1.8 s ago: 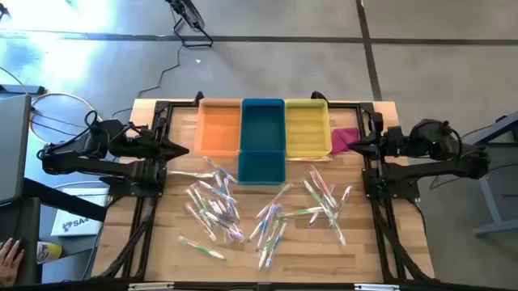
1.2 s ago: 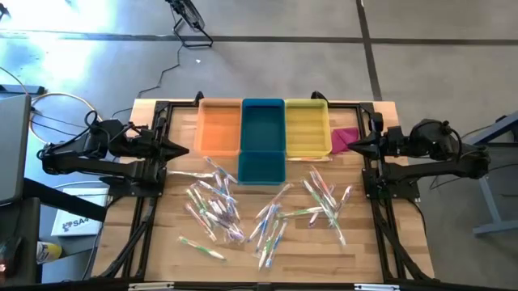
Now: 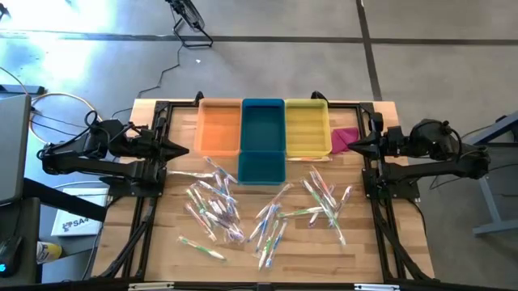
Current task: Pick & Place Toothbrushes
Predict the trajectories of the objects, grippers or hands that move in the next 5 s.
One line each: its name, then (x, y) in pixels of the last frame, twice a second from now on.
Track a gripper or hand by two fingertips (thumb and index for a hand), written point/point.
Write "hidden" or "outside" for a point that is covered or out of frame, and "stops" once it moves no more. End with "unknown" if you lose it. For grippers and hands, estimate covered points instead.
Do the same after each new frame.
human hand: outside outside outside (296, 289)/(303, 276) (305, 288)/(309, 272) (313, 286)/(315, 268) (314, 286)/(316, 267) outside outside outside outside

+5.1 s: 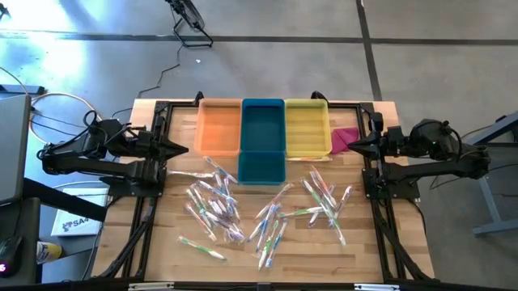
robot's left gripper: (191, 150)/(191, 150) (191, 151)/(191, 151) (192, 152)/(192, 152) (202, 158)/(202, 158) (202, 158)/(202, 158) (202, 158)/(202, 158) (210, 164)/(210, 164) stops
robot's right gripper: (346, 146)/(346, 146) (347, 146)/(346, 146) (345, 147)/(345, 147) (339, 151)/(339, 150) (351, 150)/(351, 150) (344, 157)/(344, 157) (338, 160)/(338, 160) stops

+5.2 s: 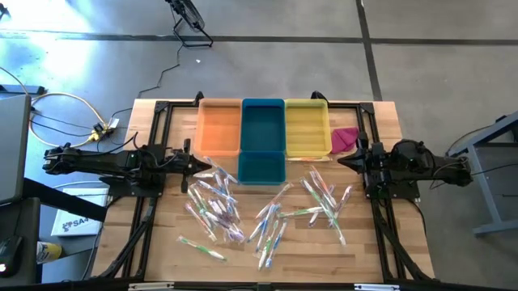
robot's right gripper: (338, 161)/(338, 161) (338, 165)/(338, 165) (338, 162)/(338, 162) (328, 158)/(328, 158) (324, 156)/(324, 156) (322, 162)/(322, 162) (323, 172)/(323, 172) (317, 179)/(317, 179) (314, 186)/(319, 181) (310, 191)/(315, 185) (309, 192)/(314, 186)

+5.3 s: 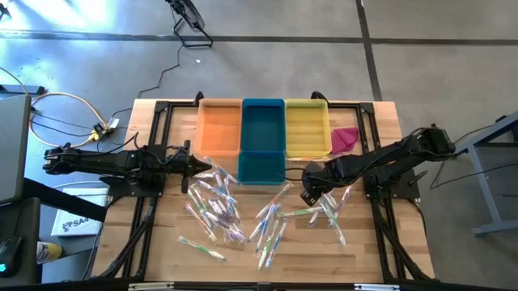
wrapped green and white toothbrush: (318, 199) (318, 199) (318, 199) (318, 199) (318, 199) (320, 199) (317, 199) (305, 187) (299, 163) (296, 141) (296, 134)
robot's left gripper: (212, 167)/(212, 167) (212, 167)/(212, 167) (212, 168)/(212, 168) (212, 168)/(212, 168) (212, 168)/(212, 168) (212, 168)/(212, 168) (212, 168)/(212, 168) (212, 168)/(212, 168) (212, 167)/(212, 167) (213, 163)/(213, 163) (205, 139)/(205, 139)
robot's right gripper: (310, 193)/(315, 188) (309, 193)/(315, 188) (310, 195)/(315, 189) (311, 196)/(316, 191) (312, 199)/(317, 194) (315, 197)/(316, 196) (313, 201)/(313, 201) (301, 190)/(302, 190) (297, 165)/(297, 165) (294, 141)/(294, 141) (295, 130)/(296, 130)

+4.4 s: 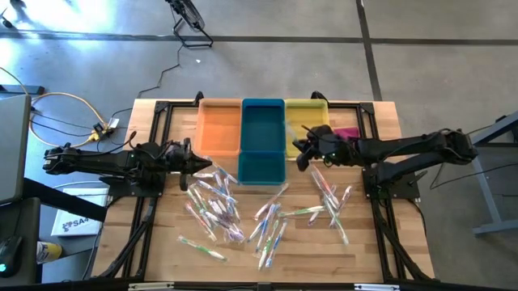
wrapped green and white toothbrush: (296, 142) (296, 136) (295, 129) (292, 124) (282, 120) (267, 118) (261, 119) (264, 124) (267, 127) (266, 130) (264, 133)
robot's left gripper: (213, 163)/(213, 163) (208, 144)/(208, 144) (211, 146)/(211, 146) (212, 140)/(212, 140) (214, 141)/(214, 142) stops
robot's right gripper: (294, 142)/(294, 142) (296, 133)/(297, 132) (293, 129)/(293, 128) (295, 121)/(295, 121) (279, 122)/(279, 122) (262, 117)/(262, 117) (259, 113)/(259, 112) (262, 123)/(262, 123) (264, 127)/(265, 126) (263, 125)/(264, 124) (264, 120)/(264, 120)

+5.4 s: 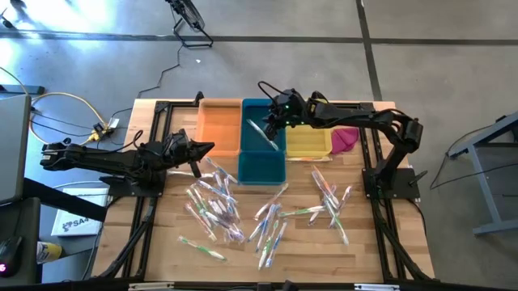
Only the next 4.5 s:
robot's right gripper: (264, 119)/(264, 119) (260, 122)/(260, 122) (259, 136)/(259, 136) (289, 131)/(289, 131) (305, 142)/(305, 142) (310, 168)/(310, 168) (309, 169)/(309, 169) (309, 154)/(309, 154) (308, 153)/(308, 153) (313, 173)/(313, 173)

